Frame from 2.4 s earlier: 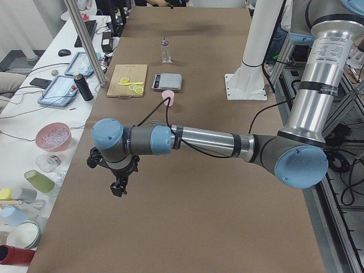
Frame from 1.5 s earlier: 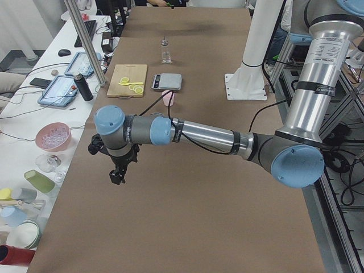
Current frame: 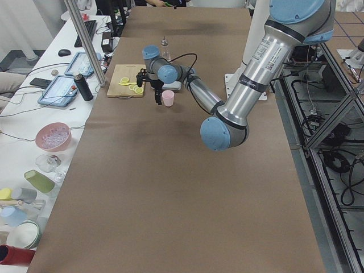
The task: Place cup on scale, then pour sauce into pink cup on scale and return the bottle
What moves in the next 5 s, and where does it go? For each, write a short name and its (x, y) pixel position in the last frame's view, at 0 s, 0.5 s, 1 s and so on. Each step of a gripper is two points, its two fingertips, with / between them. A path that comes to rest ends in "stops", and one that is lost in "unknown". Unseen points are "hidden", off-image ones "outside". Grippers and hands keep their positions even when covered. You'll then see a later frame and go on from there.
pink cup: (168, 98) (168, 98) (168, 98) (168, 98) (168, 98) (167, 96) (166, 90) (164, 84) (166, 79) (168, 75) (169, 72)
robot's left gripper: (160, 105)/(161, 94) (165, 103)/(165, 92) (164, 103)/(163, 93) (165, 103)/(165, 94) (168, 103)/(168, 95) (169, 102)/(169, 98) (168, 98)/(168, 97) (166, 87)/(166, 86) (168, 75)/(168, 75) stops

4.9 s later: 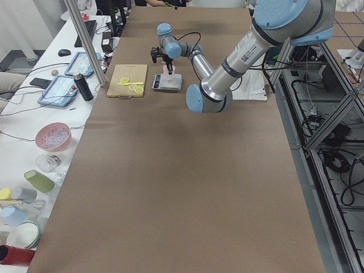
robot's left gripper: (170, 75)/(170, 75) (170, 76)/(170, 74) (170, 80)/(168, 71) (166, 85)/(166, 74) (156, 99)/(159, 87) (151, 108)/(155, 96) (149, 113)/(154, 100) stops
robot's right gripper: (177, 9)/(175, 4) (177, 9)/(175, 5) (176, 10)/(175, 5) (174, 7)/(171, 3) (172, 6)/(167, 2) (173, 12)/(168, 8) (171, 29)/(166, 24) (175, 38)/(170, 33) (179, 47)/(173, 42) (178, 54)/(173, 48) (175, 54)/(170, 48)

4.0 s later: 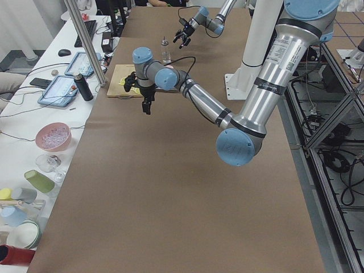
robot's right gripper: (179, 48)/(174, 42) (178, 54)/(172, 49) (175, 53)/(170, 48) (172, 55)/(168, 49) (171, 57)/(166, 51) (170, 58)/(166, 52) (169, 57)/(165, 52) (167, 57)/(163, 51) stops

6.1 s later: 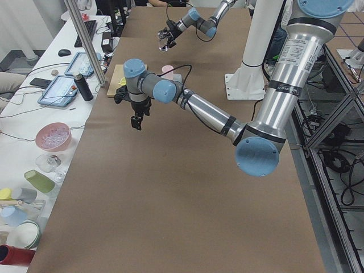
clear glass sauce bottle: (163, 41) (166, 39) (166, 42) (165, 46) (164, 50) (162, 51) (161, 51) (161, 51) (162, 50) (163, 49) (164, 48)
robot's left gripper: (140, 129)/(147, 116) (143, 142)/(152, 128) (144, 147)/(154, 133) (145, 150)/(154, 135) (146, 151)/(155, 136) (145, 151)/(154, 136) stops
robot's right gripper: (162, 48)/(159, 41) (166, 44)/(162, 36) (170, 48)/(165, 40) (168, 51)/(163, 43) (164, 51)/(159, 44) (161, 53)/(156, 46) (160, 51)/(155, 44) (161, 50)/(156, 43) (162, 51)/(157, 44) (162, 48)/(157, 41) (163, 44)/(158, 38)

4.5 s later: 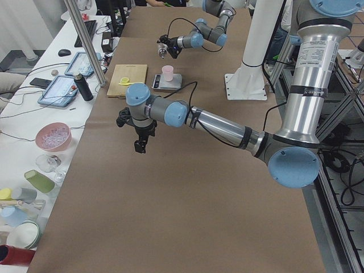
clear glass sauce bottle: (163, 49) (164, 48) (165, 46) (166, 44) (166, 42) (166, 41) (165, 41) (165, 41) (163, 40) stops
robot's right gripper: (162, 48)/(157, 42) (163, 45)/(158, 38) (164, 41)/(159, 34) (166, 42)/(160, 35) (166, 42)/(161, 36) (165, 39)/(160, 32) (165, 41)/(160, 34) (166, 46)/(161, 38) (165, 47)/(160, 39) (162, 46)/(158, 38) (160, 44)/(157, 37)

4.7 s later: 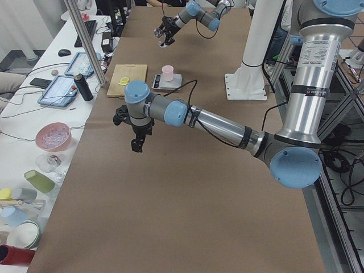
clear glass sauce bottle: (161, 38) (161, 38) (162, 38) (163, 41) (165, 44) (167, 45) (169, 47) (170, 49) stops
robot's left gripper: (140, 151)/(149, 136) (140, 154)/(149, 138) (139, 158)/(150, 143) stops
robot's right gripper: (161, 45)/(157, 37) (161, 43)/(158, 37) (161, 43)/(159, 38) (161, 48)/(160, 43) (164, 51)/(162, 46) (166, 51)/(165, 46) (168, 53)/(167, 48) (170, 55)/(168, 51) stops

